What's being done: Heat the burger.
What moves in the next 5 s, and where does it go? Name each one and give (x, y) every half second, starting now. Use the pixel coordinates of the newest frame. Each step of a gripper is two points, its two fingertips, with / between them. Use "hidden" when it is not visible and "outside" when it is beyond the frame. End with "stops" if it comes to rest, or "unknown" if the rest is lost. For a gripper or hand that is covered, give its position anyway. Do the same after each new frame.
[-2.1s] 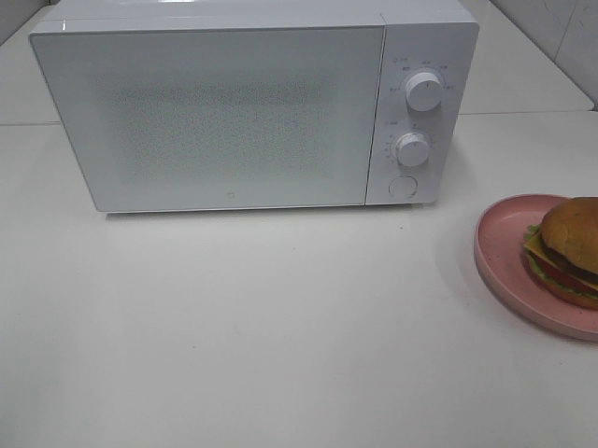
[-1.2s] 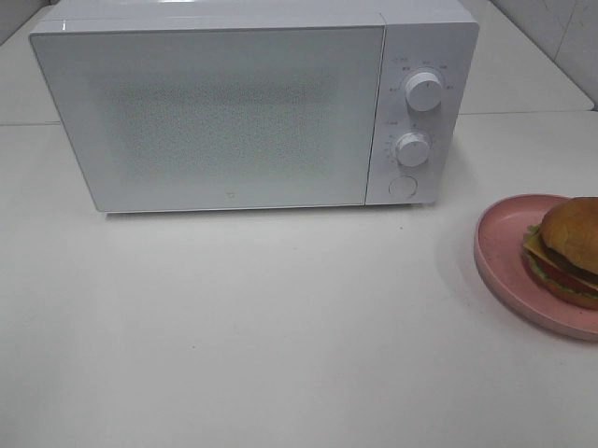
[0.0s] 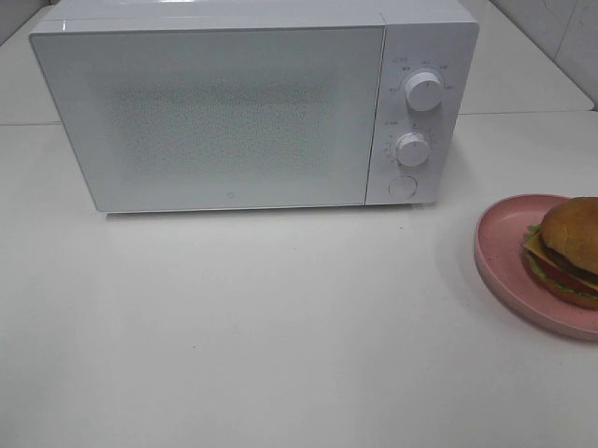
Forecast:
right gripper: outside outside outside outside (500, 119)/(503, 110) (373, 190)/(377, 180) (350, 213)/(355, 203) (350, 206)/(355, 199) (368, 175)/(373, 171) (368, 187)/(374, 184) (391, 193)/(397, 191)

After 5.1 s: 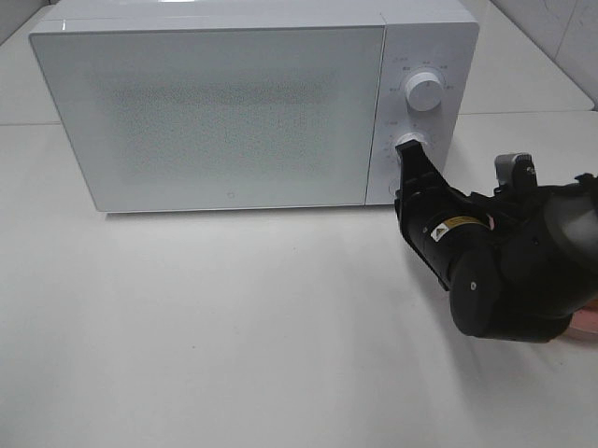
white microwave door: (221, 119) (221, 119) (221, 119) (204, 141) (182, 169) (161, 196) (144, 208) (129, 217) stops
right gripper: (397, 194)/(403, 192) (397, 192)/(403, 190) (397, 189)/(403, 188) (396, 188)/(402, 187) (395, 187)/(401, 186) (395, 187)/(400, 186) (377, 182)/(383, 179) (355, 175)/(360, 170) (326, 168)/(330, 160) (329, 189)/(334, 180) (384, 219)/(401, 215)

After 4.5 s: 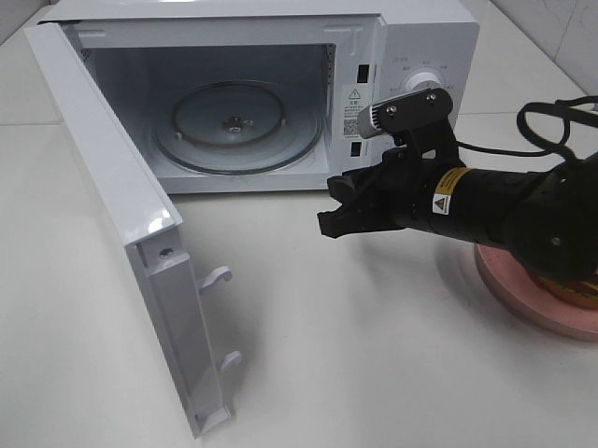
pink plate: (563, 267) (563, 267) (563, 267) (563, 267) (563, 267) (564, 267) (568, 266) (570, 258) (572, 250) (538, 256) (481, 250)
burger: (577, 252) (577, 252) (577, 252) (577, 252) (577, 252) (577, 252) (580, 249) (584, 242) (587, 236) (546, 234) (480, 214)
right gripper: (329, 189)/(334, 180) (384, 219)/(401, 215) (415, 252)/(452, 244) (417, 284)/(479, 263) (445, 296)/(511, 273) (460, 318)/(515, 292) (488, 303)/(509, 287) (499, 294)/(518, 278) (510, 286)/(526, 270) (488, 306)/(504, 287) (453, 317)/(466, 297)

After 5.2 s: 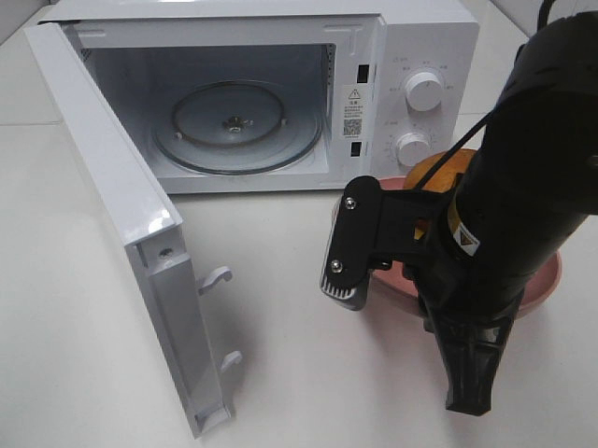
pink plate: (458, 247) (411, 254) (359, 251) (315, 234) (298, 217) (280, 200) (250, 173) (233, 147) (249, 133) stops
burger: (454, 206) (417, 210) (370, 205) (326, 189) (309, 177) (292, 166) (264, 141) (247, 117) (257, 110) stops
right gripper: (438, 322)/(451, 301) (428, 330)/(438, 306) (411, 325)/(419, 301) (387, 302)/(394, 279) (369, 280)/(376, 259) (351, 257)/(357, 238) (317, 224)/(322, 206) (282, 195)/(288, 178) (263, 183)/(268, 166) (256, 177)/(261, 161) (250, 178)/(258, 162)

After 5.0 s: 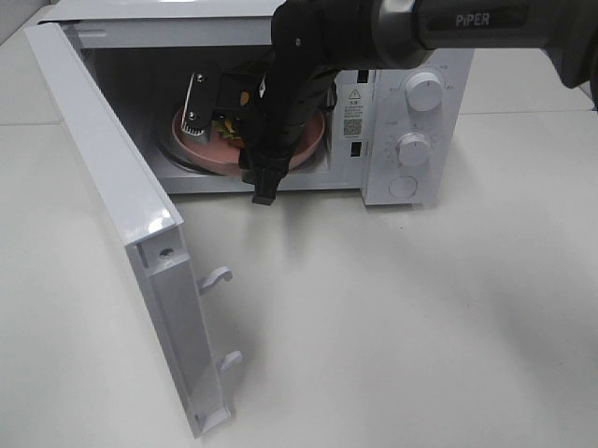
right gripper: (250, 178)/(258, 162) (245, 172)/(269, 166) (259, 186)/(293, 171) (273, 200)/(317, 176) (289, 210)/(338, 184) (350, 205)/(403, 178) (478, 191)/(543, 171) outside outside outside outside

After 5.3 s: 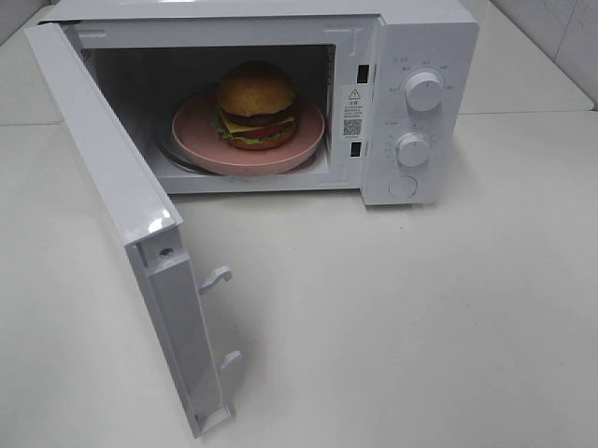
white microwave door: (129, 217) (129, 217) (129, 217) (129, 217) (129, 217) (129, 217) (129, 217) (129, 217) (134, 213) (162, 196) (189, 180)

